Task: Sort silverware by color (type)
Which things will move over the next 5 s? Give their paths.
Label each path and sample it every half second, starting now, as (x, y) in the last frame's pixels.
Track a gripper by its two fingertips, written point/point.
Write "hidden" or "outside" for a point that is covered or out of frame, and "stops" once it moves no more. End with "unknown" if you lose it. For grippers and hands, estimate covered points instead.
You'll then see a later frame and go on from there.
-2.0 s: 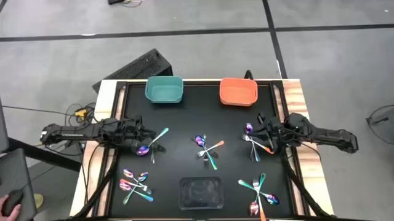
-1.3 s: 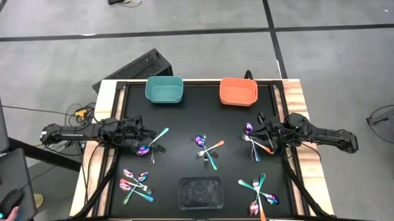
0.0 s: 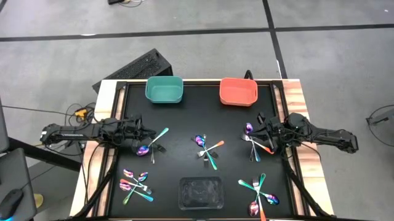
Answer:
iridescent spoon with blue handle: (252, 141) (252, 141) (252, 141) (252, 141) (252, 141) (253, 141) (253, 139) (248, 136) (251, 118) (243, 97) (239, 91)
silver fork with orange handle: (257, 144) (257, 144) (257, 144) (257, 144) (257, 144) (257, 143) (256, 140) (253, 135) (268, 127) (273, 121) (273, 121)
left gripper: (156, 132)/(156, 134) (155, 125)/(155, 127) (153, 117)/(153, 119) (151, 112)/(151, 114) (154, 117)/(154, 119) (154, 117)/(154, 119) (151, 112)/(151, 114) (149, 109)/(150, 111) stops
right gripper: (247, 135)/(247, 133) (247, 135)/(247, 133) (250, 124)/(250, 122) (252, 118)/(252, 114) (248, 132)/(250, 123) (246, 138)/(252, 131) (247, 136)/(251, 133) (245, 132)/(248, 131) (248, 116)/(251, 114) (242, 97)/(245, 95) (238, 93)/(240, 91)

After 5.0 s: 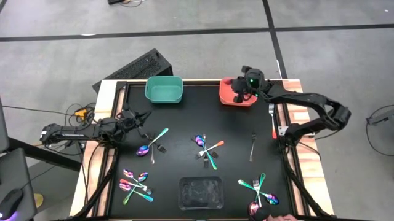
silver fork with orange handle: (273, 121) (273, 121) (273, 121) (273, 121) (273, 121) (274, 120) (273, 120) (266, 124) (244, 122) (216, 114) (191, 114)
black metal fork: (252, 146) (252, 146) (252, 146) (252, 146) (252, 146) (253, 145) (253, 145) (253, 145) (249, 145) (241, 144) (238, 144)
left gripper: (148, 112)/(151, 112) (148, 112)/(151, 112) (148, 112)/(151, 112) (148, 112)/(152, 113) (149, 114)/(153, 114) (150, 115)/(154, 116) (150, 115)/(154, 116) (150, 115)/(154, 116) (151, 114)/(155, 117) (154, 113)/(156, 118) (162, 113)/(164, 121)
right gripper: (238, 93)/(240, 91) (241, 101)/(244, 93) (251, 117)/(256, 109) (252, 132)/(259, 125) (257, 132)/(264, 125) (266, 125)/(275, 121) (270, 121)/(275, 119) (263, 123)/(267, 122) (242, 122)/(244, 121) (214, 117)/(215, 115) (189, 118)/(190, 116)

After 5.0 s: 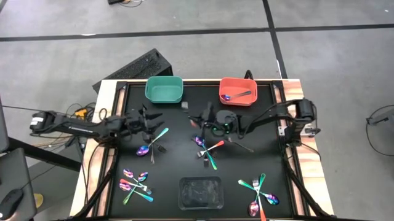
silver fork with orange handle: (189, 114) (181, 118) (178, 118) (160, 98) (154, 91) (158, 92) (161, 94) stops
left gripper: (163, 114)/(164, 122) (177, 115)/(180, 123) (179, 116)/(180, 118) (166, 93)/(169, 92) (157, 90)/(159, 91) (159, 91)/(161, 93) (159, 93)/(163, 96) (156, 95)/(165, 98) (153, 97)/(164, 101) (155, 98)/(168, 103) (155, 100)/(168, 105)
right gripper: (188, 118)/(188, 116) (181, 121)/(181, 119) (181, 123)/(182, 120) (186, 122)/(188, 118) (185, 126)/(187, 122) (188, 130)/(190, 124) (197, 140)/(200, 131) (208, 150)/(212, 141) (223, 151)/(227, 141) (232, 151)/(236, 141) (236, 147)/(238, 143)

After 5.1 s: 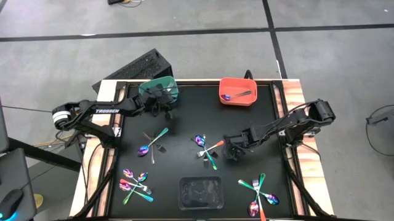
black metal fork: (238, 144) (238, 145) (226, 158) (208, 182) (203, 191) (203, 194) stops
left gripper: (155, 101)/(167, 106) (155, 106)/(167, 111) (157, 115)/(169, 120) (157, 123)/(170, 127) (158, 124)/(170, 129) (157, 122)/(170, 126) (156, 112)/(169, 117) (155, 102)/(167, 106) (153, 98)/(165, 102) stops
right gripper: (236, 147)/(238, 143) (236, 147)/(238, 144) (224, 159)/(226, 156) (206, 183)/(208, 181) (202, 192)/(206, 187) (205, 182)/(210, 174) (211, 155)/(216, 147) (212, 135)/(218, 129) (211, 126)/(217, 120) (213, 121)/(217, 115) (224, 124)/(229, 117)

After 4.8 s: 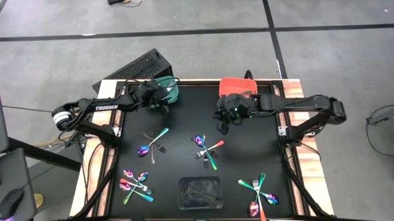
iridescent spoon with teal handle: (260, 192) (260, 192) (260, 192) (260, 192) (263, 181) (262, 150) (249, 116) (238, 89) (237, 91) stops
left gripper: (152, 97)/(164, 101) (153, 98)/(165, 102) (154, 99)/(167, 103) (156, 103)/(168, 108) (156, 106)/(169, 111) (156, 107)/(169, 111) (156, 108)/(168, 112) (156, 109)/(168, 113) (155, 112)/(168, 117) (156, 117)/(169, 121) (157, 120)/(169, 124)
right gripper: (214, 118)/(217, 112) (235, 142)/(241, 136) (251, 176)/(258, 171) (258, 193)/(265, 188) (263, 184)/(266, 181) (262, 153)/(265, 150) (249, 118)/(251, 116) (239, 91)/(241, 88) (238, 97)/(242, 90) (241, 129)/(246, 121) (242, 162)/(247, 155)

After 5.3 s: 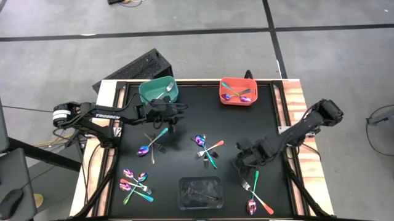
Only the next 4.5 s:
silver fork with orange handle: (211, 149) (211, 149) (211, 149) (211, 149) (211, 149) (211, 149) (211, 149) (210, 148) (210, 148) (204, 143)
iridescent spoon with green handle: (206, 151) (206, 151) (206, 151) (206, 151) (206, 151) (206, 151) (206, 151) (206, 151) (206, 151) (201, 144)
left gripper: (157, 121)/(169, 125) (152, 133)/(164, 138) (151, 141)/(161, 145) (153, 141)/(156, 142) (152, 140)/(157, 142) (151, 138)/(159, 141) (160, 134)/(171, 139) (172, 134)/(184, 139) (174, 132)/(186, 137) (188, 127)/(191, 134)
right gripper: (240, 169)/(246, 162) (227, 150)/(228, 141) (222, 144)/(225, 134) (222, 146)/(225, 137) (222, 146)/(225, 137) (221, 144)/(224, 135) (219, 143)/(220, 134) (216, 147)/(215, 139) (213, 149)/(212, 145) (209, 145)/(209, 143)

